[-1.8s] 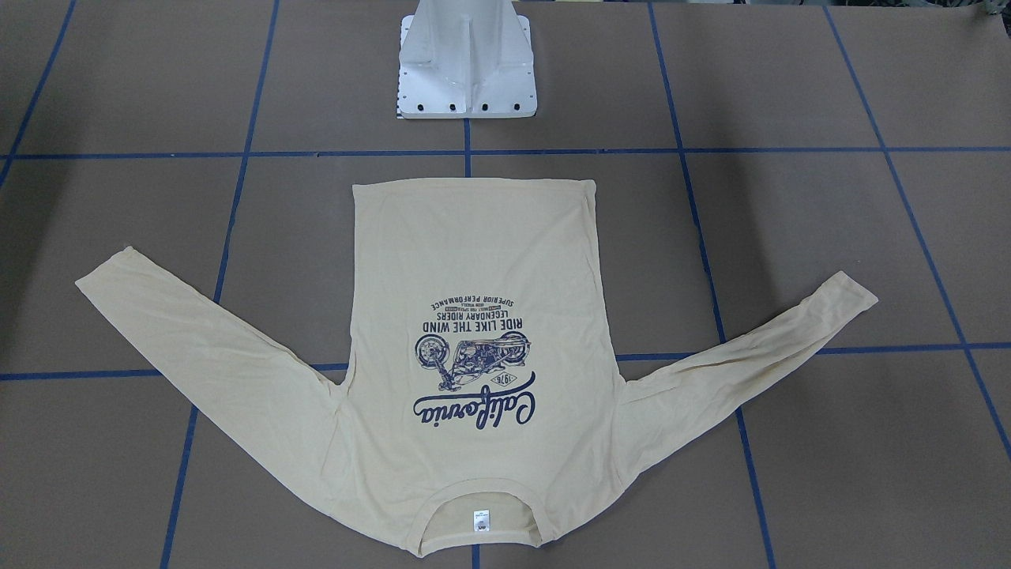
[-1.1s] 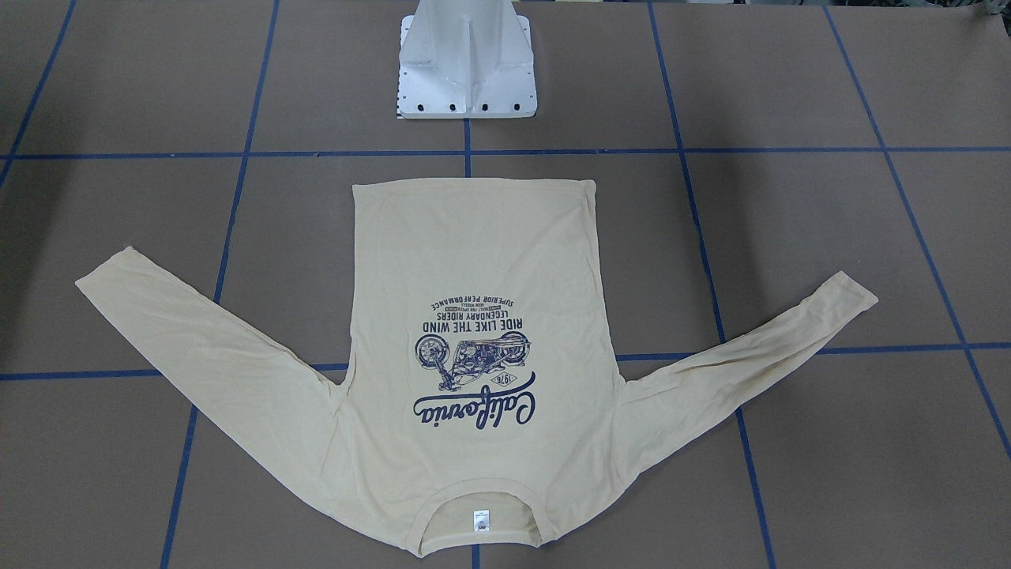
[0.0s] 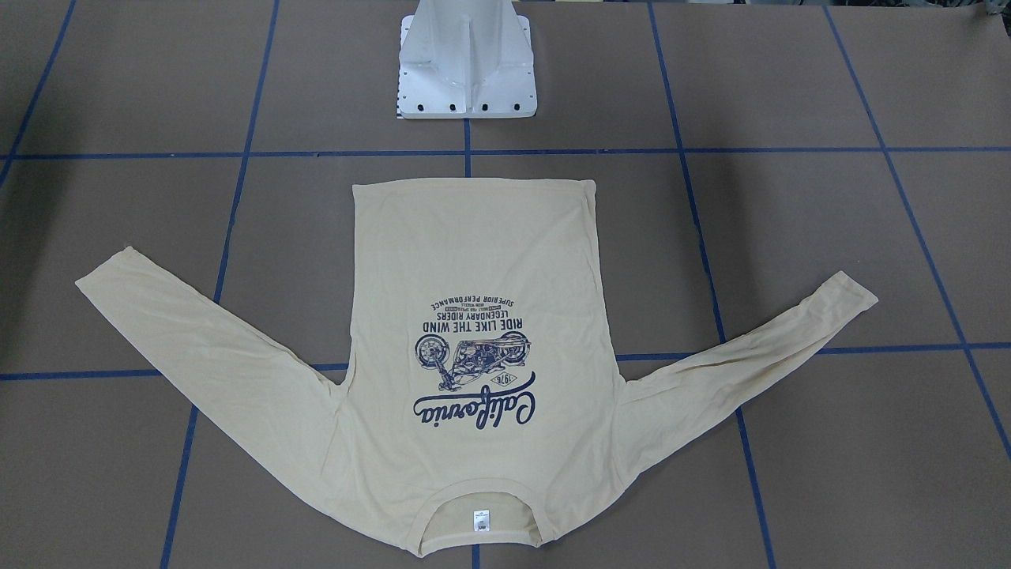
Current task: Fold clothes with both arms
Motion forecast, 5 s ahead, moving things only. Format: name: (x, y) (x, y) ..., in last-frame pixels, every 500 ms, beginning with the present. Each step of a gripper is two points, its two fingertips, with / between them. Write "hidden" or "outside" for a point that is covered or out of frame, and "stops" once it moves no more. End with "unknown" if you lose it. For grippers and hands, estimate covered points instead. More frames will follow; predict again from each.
robot's right gripper: outside outside (30, 265)/outside (100, 264)/(43, 265) (98, 263)/(57, 267) (99, 275)/(65, 279) (100, 285)/(67, 289) (96, 286)/(69, 289) (88, 287)/(74, 289) (79, 287)/(79, 287) (76, 286)/(76, 286)

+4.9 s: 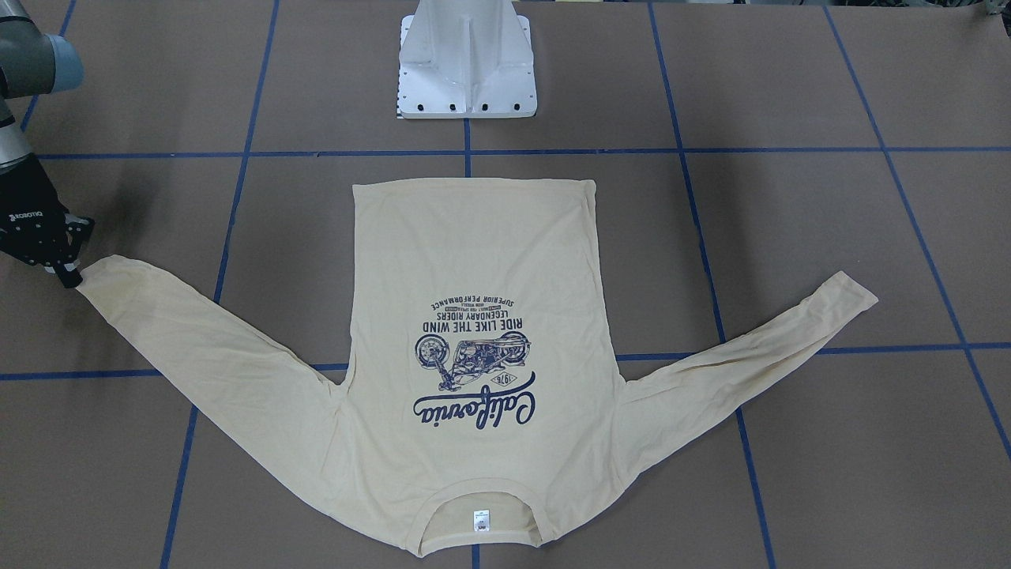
cream long-sleeve shirt: (466, 373) (473, 375) (481, 376) (490, 375) (498, 375) stops
robot's left gripper: outside outside outside outside outside outside outside outside outside/(1003, 252) (998, 302)/(932, 287) (945, 306)/(887, 294)
robot's right gripper: (75, 286)/(75, 286) (113, 306)/(113, 306) (235, 343)/(235, 343) (427, 408)/(427, 408) (549, 404)/(549, 404) (617, 366)/(617, 365) (687, 343)/(629, 332) (648, 349)/(566, 333) (469, 367)/(384, 363) (245, 316)/(158, 325) (113, 281)/(27, 295)

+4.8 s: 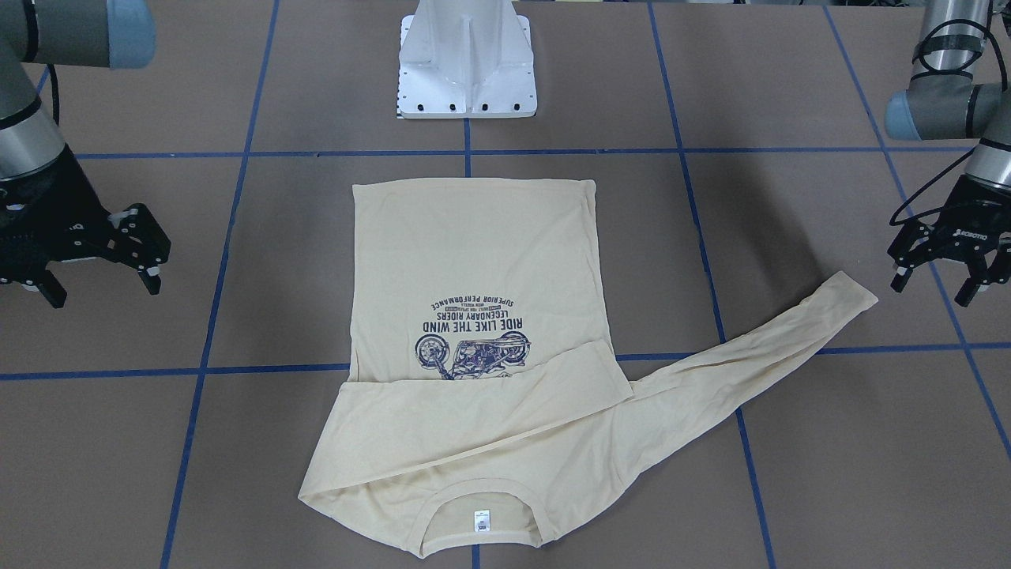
robot's left gripper: (957, 304)/(896, 290) (931, 307)/(875, 297) (900, 307)/(859, 298) (888, 306)/(855, 299) (882, 305)/(852, 298) (871, 303)/(852, 299) (849, 295)/(848, 295) (826, 289)/(825, 289) (751, 306)/(750, 306) (644, 313)/(643, 312) (483, 372)/(482, 372)
robot's right gripper: (158, 291)/(70, 303) (73, 268)/outside (65, 265)/outside stops

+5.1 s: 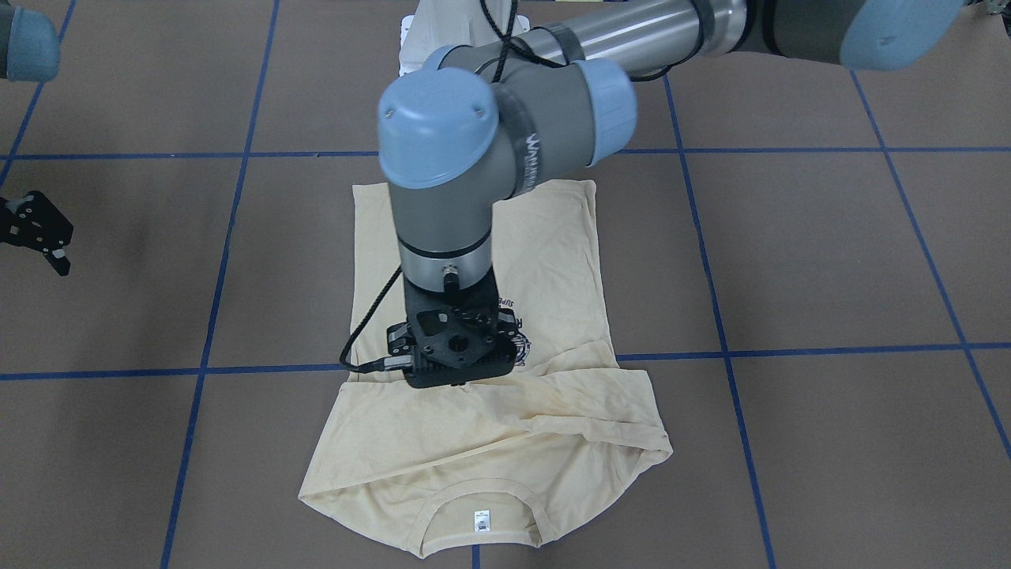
robot's left gripper: (464, 377)/(463, 377) (390, 401)/(374, 407) (370, 363)/(301, 381) (472, 308)/(401, 305) (602, 231)/(538, 215) (638, 211)/(579, 198) (611, 189)/(560, 181) (603, 198)/(559, 194) (593, 203)/(566, 201) (598, 200)/(578, 199) (591, 190)/(572, 189)
robot's right gripper: (64, 271)/outside (65, 271)/outside (68, 271)/outside (119, 259)/(41, 275) (221, 213)/(154, 226) (310, 183)/(251, 190) (329, 173)/(272, 175) (338, 173)/(281, 175) stops

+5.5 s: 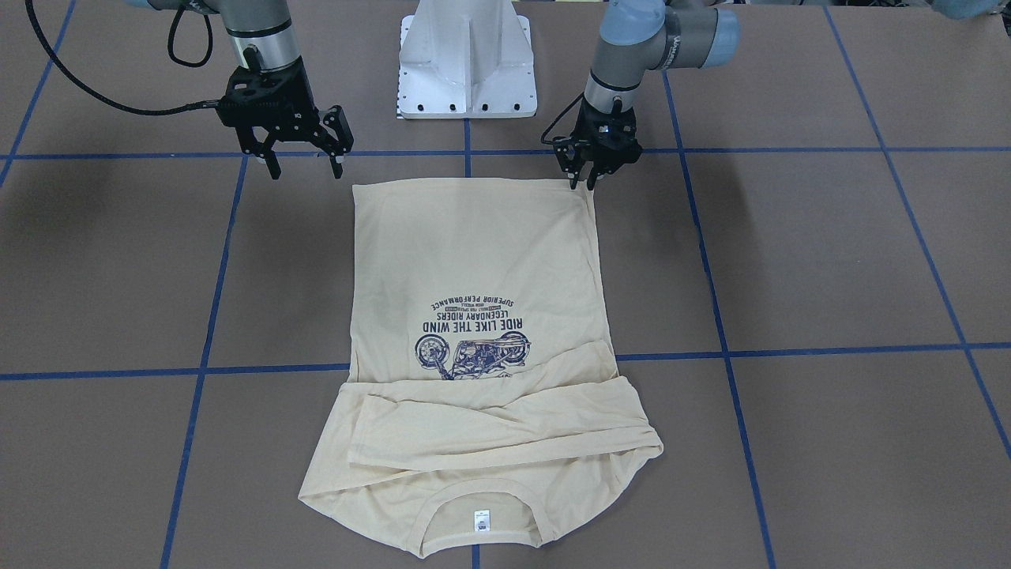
robot's right gripper: (337, 177)/(280, 178) (338, 178)/(281, 179) (338, 179)/(281, 179) (338, 179)/(281, 180) (337, 181)/(281, 181) (338, 181)/(281, 181) (339, 182)/(283, 182) (372, 200)/(318, 200) (375, 199)/(342, 199) (362, 201)/(341, 201) (360, 200)/(342, 200)

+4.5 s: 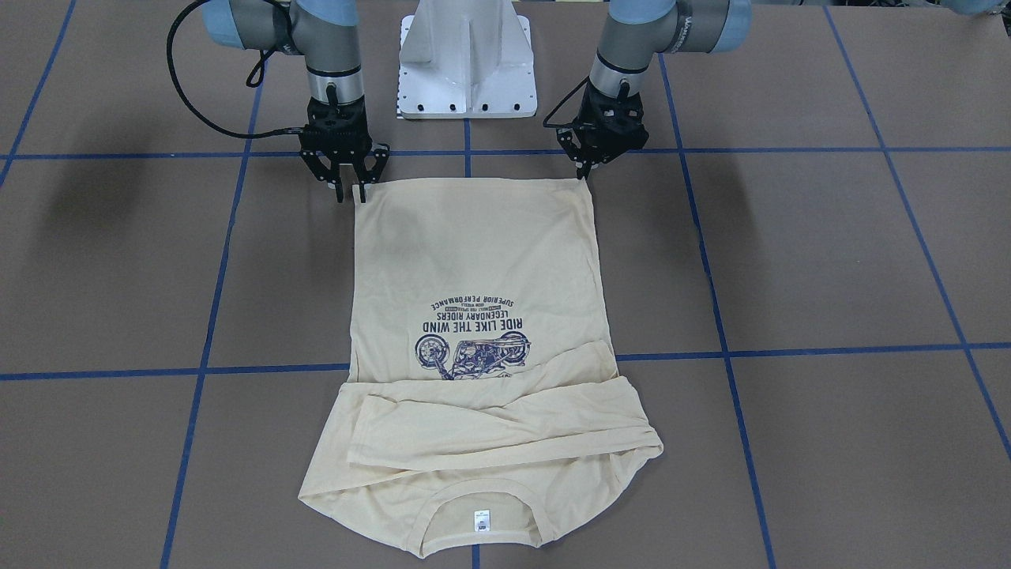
cream long-sleeve shirt: (479, 375) (479, 375) (479, 375) (479, 375) (479, 375) (479, 375) (479, 375) (479, 375) (474, 348) (465, 303) (457, 257)
robot's left gripper: (581, 177)/(581, 177) (582, 177)/(581, 177) (582, 177)/(581, 177) (582, 177)/(581, 177) (581, 177)/(581, 177) (581, 177)/(581, 177) (581, 177)/(581, 177) (581, 177)/(581, 177) (580, 177)/(579, 177) (575, 154)/(575, 154) (575, 69)/(575, 69)
robot's right gripper: (362, 201)/(341, 201) (360, 200)/(342, 200) (363, 198)/(345, 197) (365, 196)/(347, 196) (362, 196)/(348, 196) (363, 195)/(348, 195) (364, 194)/(349, 194) (362, 194)/(350, 194) (357, 194)/(357, 194) (361, 148)/(361, 148) (334, 41)/(334, 41)

